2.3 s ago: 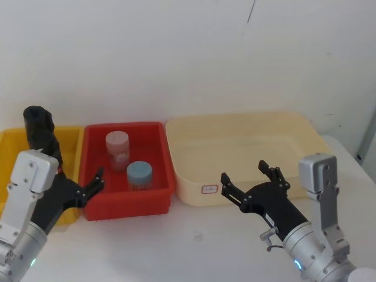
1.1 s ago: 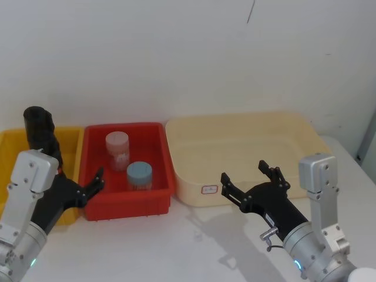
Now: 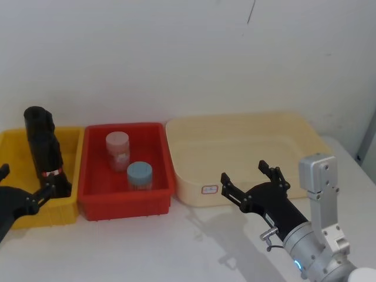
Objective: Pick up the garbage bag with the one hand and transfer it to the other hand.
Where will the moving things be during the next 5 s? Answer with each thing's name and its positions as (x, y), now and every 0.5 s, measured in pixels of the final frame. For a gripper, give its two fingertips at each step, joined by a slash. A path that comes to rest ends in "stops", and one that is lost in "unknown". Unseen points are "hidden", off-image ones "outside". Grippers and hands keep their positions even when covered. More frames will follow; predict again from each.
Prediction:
black garbage bag roll: (51, 166) (53, 164) (55, 163) (55, 163) (54, 164) (47, 153) (40, 133) (70, 118) (103, 109) (123, 108) (138, 111)
left gripper: (6, 167)/(51, 187) (14, 158)/(57, 178) (22, 149)/(64, 169) (31, 147)/(67, 162) (39, 146)/(69, 156) (36, 133)/(63, 140) (29, 112)/(56, 118) (60, 98)/(87, 103) (92, 89)/(119, 93) (112, 88)/(139, 93) (127, 90)/(153, 96)
right gripper: (224, 176)/(261, 163) (225, 176)/(263, 164) (226, 176)/(264, 164) (226, 176)/(264, 164) (226, 176)/(264, 164) (216, 178)/(253, 163) (197, 180)/(231, 160) (173, 177)/(202, 150) (159, 170)/(187, 140) (155, 165)/(184, 138) (145, 161)/(174, 135)

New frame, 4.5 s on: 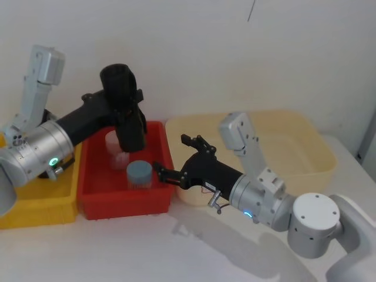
black garbage bag roll: (125, 108) (139, 112) (147, 112) (154, 113) (156, 114) (159, 112) (172, 108) (190, 102) (209, 103) (223, 124) (227, 144)
left gripper: (113, 88)/(140, 93) (128, 91)/(154, 96) (137, 91)/(162, 97) (145, 92)/(170, 98) (146, 92)/(172, 99) (148, 92)/(176, 100) (139, 88)/(169, 97) (125, 82)/(154, 92) (106, 80)/(137, 90) (83, 95)/(118, 101) (67, 117)/(103, 119)
right gripper: (155, 165)/(183, 138) (144, 160)/(173, 135) (139, 152)/(168, 129) (134, 143)/(164, 122) (142, 136)/(164, 120) (146, 133)/(166, 120) (158, 128)/(179, 117) (173, 121)/(196, 113) (192, 121)/(215, 114) (207, 125)/(233, 119) (209, 128)/(240, 119)

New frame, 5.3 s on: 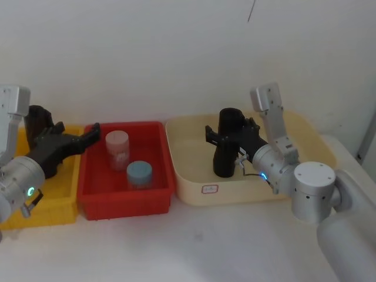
left gripper: (60, 126)/(97, 127) (58, 130)/(95, 131) (57, 132)/(93, 134) stops
right gripper: (207, 129)/(241, 118) (211, 114)/(245, 101) (205, 108)/(238, 90) (185, 116)/(216, 89) (155, 138)/(182, 111) (127, 153)/(154, 127) (117, 162)/(142, 137) (118, 169)/(141, 141) (120, 165)/(144, 141) (118, 164)/(144, 143) (119, 169)/(144, 148)

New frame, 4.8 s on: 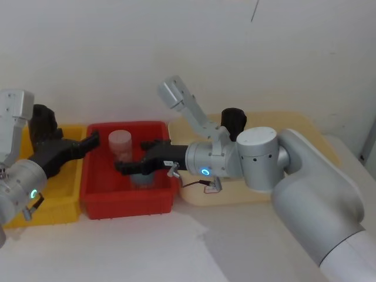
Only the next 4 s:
blue-lidded toothpick jar: (140, 177) (140, 177) (142, 177) (140, 165) (138, 152) (161, 119) (203, 155) stops
right gripper: (117, 166)/(143, 145) (122, 175)/(146, 152) (126, 181)/(147, 159) (124, 164)/(147, 145) (123, 147)/(147, 131) (147, 112)/(167, 99) (178, 115)/(204, 99) (189, 108)/(217, 91) (166, 123)/(198, 102)

